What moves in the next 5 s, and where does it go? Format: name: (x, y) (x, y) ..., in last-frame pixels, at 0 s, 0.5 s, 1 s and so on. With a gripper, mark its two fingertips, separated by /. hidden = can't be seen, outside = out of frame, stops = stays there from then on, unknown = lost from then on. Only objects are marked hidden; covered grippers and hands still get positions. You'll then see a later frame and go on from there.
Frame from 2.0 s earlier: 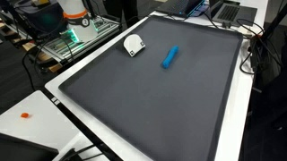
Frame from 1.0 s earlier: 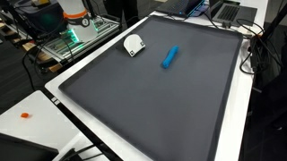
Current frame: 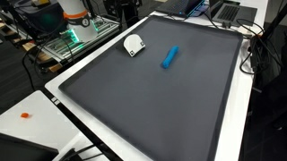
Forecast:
white dough scraper: (134, 45) (134, 45) (134, 45) (134, 45) (134, 45) (134, 45) (135, 45) (136, 45) (137, 45) (137, 44) (145, 34)
gripper: (118, 18)/(135, 15) (119, 18)/(137, 15) (124, 23)/(141, 23) (125, 30)/(141, 31) (127, 35)/(143, 37) (130, 41)/(145, 42) (132, 44)/(146, 46) (134, 46)/(143, 47) (138, 47)/(140, 47) (139, 46)/(139, 46) (144, 36)/(145, 36)

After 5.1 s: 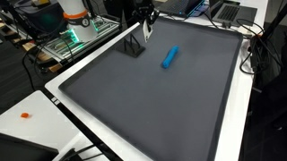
white dough scraper: (148, 30) (160, 26) (170, 23) (171, 25) (172, 26) (174, 28) (176, 34) (178, 40) (178, 43) (177, 44) (176, 45)
gripper: (148, 32)/(149, 32) (163, 21)/(164, 21) (169, 24)/(169, 24) (171, 28)/(171, 27) (171, 28)/(171, 27) (174, 29)/(174, 29) (175, 37)/(176, 37) (178, 43)/(178, 43) (178, 45)/(178, 45) (177, 47)/(177, 46) (176, 48)/(176, 47)

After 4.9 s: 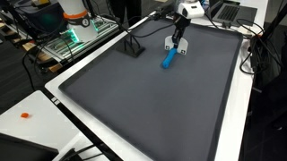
white dough scraper: (176, 45) (175, 44) (177, 40) (180, 38) (179, 41) (177, 43) (176, 45) (173, 46) (173, 46) (174, 44) (175, 42)
gripper: (176, 48)/(176, 47) (174, 47)/(175, 46) (175, 42)/(176, 42) (180, 40)/(181, 40) (179, 43)/(179, 43) (177, 46)/(177, 45) (175, 48)/(175, 47) (173, 49)/(173, 48) (171, 49)/(171, 49) (172, 47)/(172, 47) (174, 45)/(174, 45)

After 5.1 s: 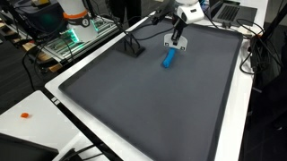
white dough scraper: (175, 42) (175, 44) (175, 45) (174, 47) (171, 49) (171, 49) (171, 48) (172, 48) (172, 49) (173, 50) (170, 51)
gripper: (175, 45)/(175, 44) (179, 44)/(179, 44) (176, 48)/(176, 48) (173, 50)/(173, 50) (170, 52)/(171, 51) (170, 51)/(171, 50) (171, 50)/(171, 50) (172, 49)/(172, 49) (175, 49)/(175, 48) (172, 52)/(173, 52) (169, 54)/(169, 54)

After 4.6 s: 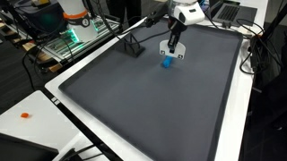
white dough scraper: (173, 50) (169, 51) (168, 52) (167, 52) (164, 51) (163, 48) (168, 40) (166, 34) (154, 35) (146, 39) (138, 42)
gripper: (172, 53)/(172, 52) (168, 54)/(169, 54) (166, 55)/(167, 55) (166, 55)/(167, 54) (163, 54)/(163, 53) (162, 52)/(163, 51) (167, 42)/(168, 42) (164, 34)/(165, 33) (152, 35)/(153, 35) (143, 40)/(143, 40) (139, 41)/(140, 41)

